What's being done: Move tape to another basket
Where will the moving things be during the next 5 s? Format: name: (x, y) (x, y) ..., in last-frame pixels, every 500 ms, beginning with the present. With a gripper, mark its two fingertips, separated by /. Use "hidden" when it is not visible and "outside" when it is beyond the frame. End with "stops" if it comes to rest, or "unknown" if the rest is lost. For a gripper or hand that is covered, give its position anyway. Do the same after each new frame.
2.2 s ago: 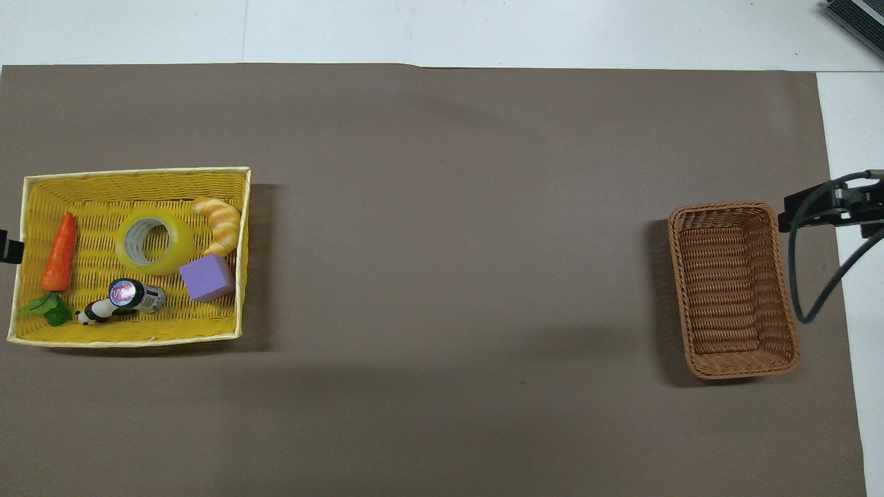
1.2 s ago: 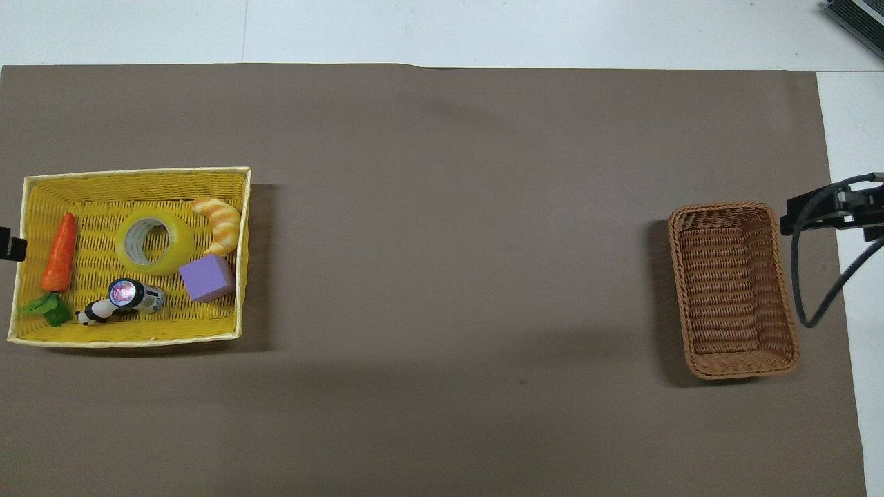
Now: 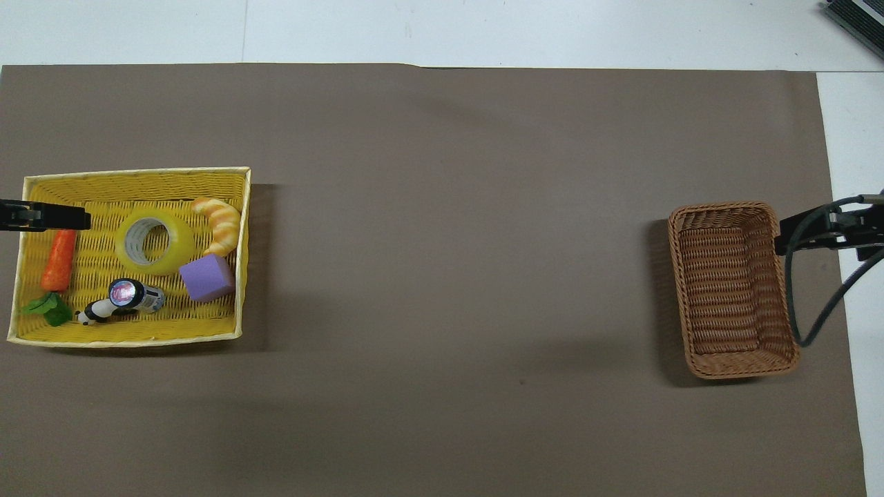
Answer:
yellow tape roll: (155, 242) (155, 242) (155, 242) (154, 240) (151, 225) (173, 210) (259, 220) (371, 244) (415, 262) (428, 261) (437, 248)
robot's left gripper: (82, 219)/(13, 218) (124, 210)/(66, 210) (144, 232)/(92, 233) (138, 245)/(110, 245) (122, 221)/(110, 221) (164, 207)/(151, 206) (273, 218)/(261, 218) (366, 249)/(354, 249) (396, 262)/(383, 263) (403, 265)/(391, 265) (413, 247)/(400, 248)
robot's right gripper: (857, 252)/(782, 246) (849, 255)/(775, 250) (842, 257)/(770, 251) (829, 257)/(760, 250) (808, 253)/(742, 246) (746, 253)/(691, 244) (635, 238)/(597, 218) (565, 237)/(532, 214) (509, 259)/(474, 242) (485, 263)/(451, 246) (473, 269)/(442, 255)

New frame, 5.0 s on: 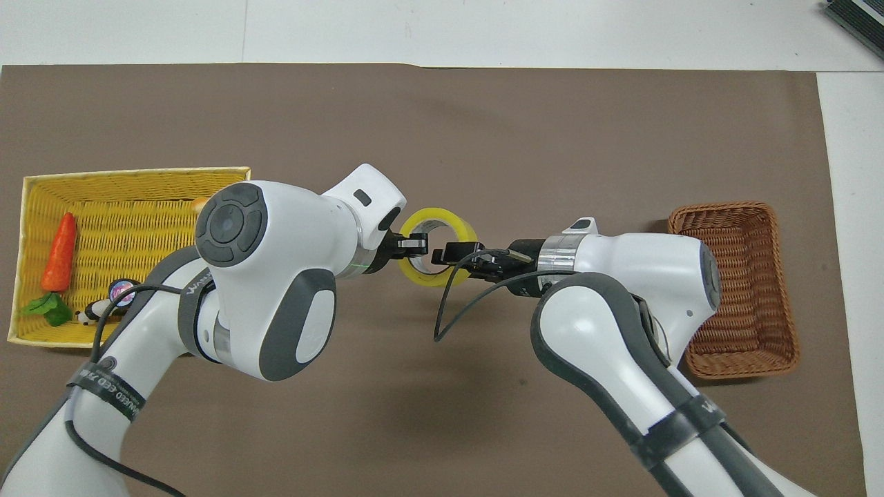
yellow tape roll: (438, 247) (442, 247) (441, 247) (454, 246) (507, 239) (606, 235) (686, 250) (739, 273) (743, 285) (748, 298) (753, 301)
robot's left gripper: (413, 247)/(401, 248) (417, 248)/(405, 248) (426, 235)/(390, 239) (386, 224)/(329, 226) (237, 200)/(174, 198) (55, 202)/outside (34, 214)/outside stops
robot's right gripper: (472, 268)/(442, 255) (457, 263)/(446, 259) (453, 261)/(452, 260) (457, 259)/(456, 259) (521, 256)/(520, 256) (618, 245)/(617, 244) (711, 253)/(710, 253) (757, 291)/(755, 291) (766, 305)/(739, 302) (795, 285)/(741, 280) (807, 240)/(748, 237)

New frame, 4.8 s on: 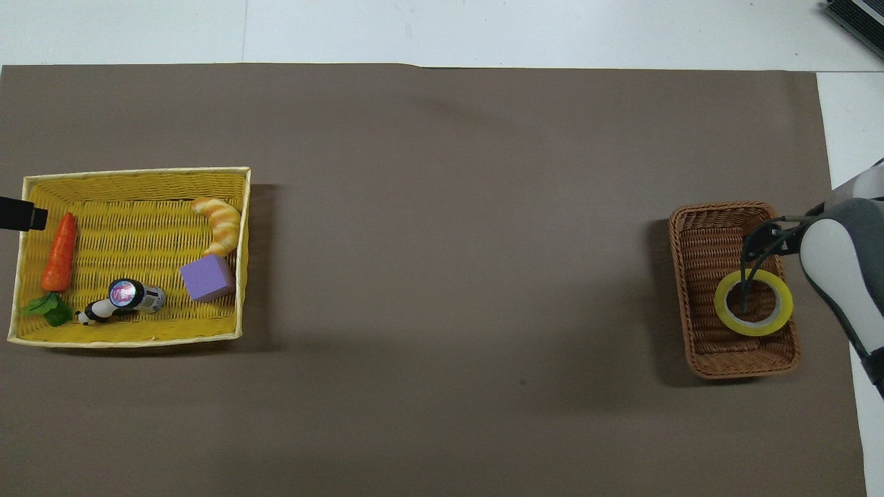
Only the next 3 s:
robot's right gripper: (804, 260)/(748, 256) (817, 206)/(754, 205) (837, 203)/(765, 201) (854, 227)/(780, 226) (882, 250)/(802, 250) (878, 253)/(800, 257) (871, 243)/(793, 248)

